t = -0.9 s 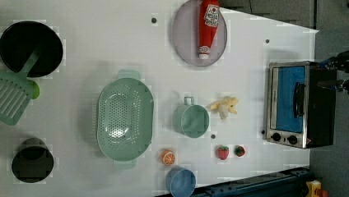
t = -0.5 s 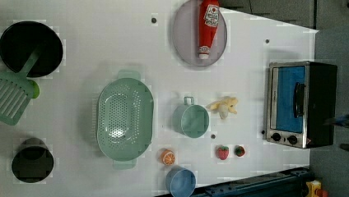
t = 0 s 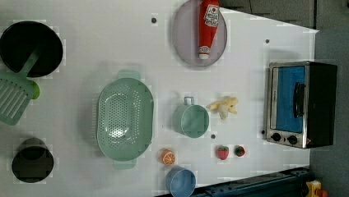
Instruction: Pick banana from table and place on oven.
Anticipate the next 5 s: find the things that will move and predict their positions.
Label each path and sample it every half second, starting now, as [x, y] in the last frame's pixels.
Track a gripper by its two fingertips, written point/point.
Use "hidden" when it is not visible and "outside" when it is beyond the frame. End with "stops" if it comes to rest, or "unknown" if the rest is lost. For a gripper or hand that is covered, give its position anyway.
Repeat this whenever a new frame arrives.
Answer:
peeled toy banana: [224, 107] [224, 107] [224, 107] [225, 107] [225, 106] [233, 106] [279, 109] [334, 102] [336, 99] [341, 113] [343, 125]
black robot gripper: outside [240, 103]/[255, 120] [234, 96]/[247, 113] [222, 98]/[234, 112] [220, 100]/[228, 111] [230, 100]/[236, 108] [279, 99]/[288, 110] [337, 93]/[340, 105] [337, 89]/[346, 101] [340, 103]/[347, 115] [343, 113]/[347, 127]

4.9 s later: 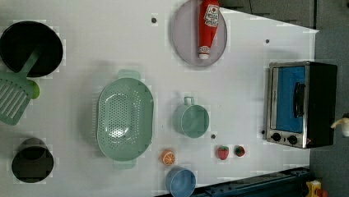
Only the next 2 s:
peeled toy banana: [346, 126] [335, 124] [328, 122] stops
black robot gripper: [344, 116]/[347, 128] [339, 103]/[347, 121] [335, 95]/[347, 116] outside [344, 106]/[347, 127]

